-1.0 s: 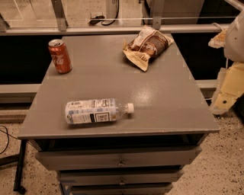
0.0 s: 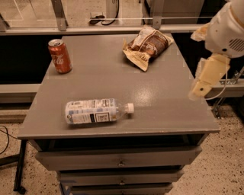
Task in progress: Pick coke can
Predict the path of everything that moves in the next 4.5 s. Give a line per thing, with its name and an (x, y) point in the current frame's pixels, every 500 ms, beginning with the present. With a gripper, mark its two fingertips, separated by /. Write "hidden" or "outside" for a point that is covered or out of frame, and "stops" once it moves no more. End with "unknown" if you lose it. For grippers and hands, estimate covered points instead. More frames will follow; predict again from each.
red coke can: (60, 56) (60, 56) (60, 56) (60, 56) (60, 56) (60, 56) (60, 56) (60, 56) (59, 57) (64, 52)
robot gripper with yellow fingers: (193, 98)/(192, 37) (154, 77)/(158, 27) (118, 58)/(127, 17) (111, 59)/(121, 20) (91, 62)/(104, 27) (71, 66)/(86, 34) (61, 69)/(75, 40) (54, 68)/(67, 43) (47, 62)/(56, 47) (53, 55)/(60, 43)

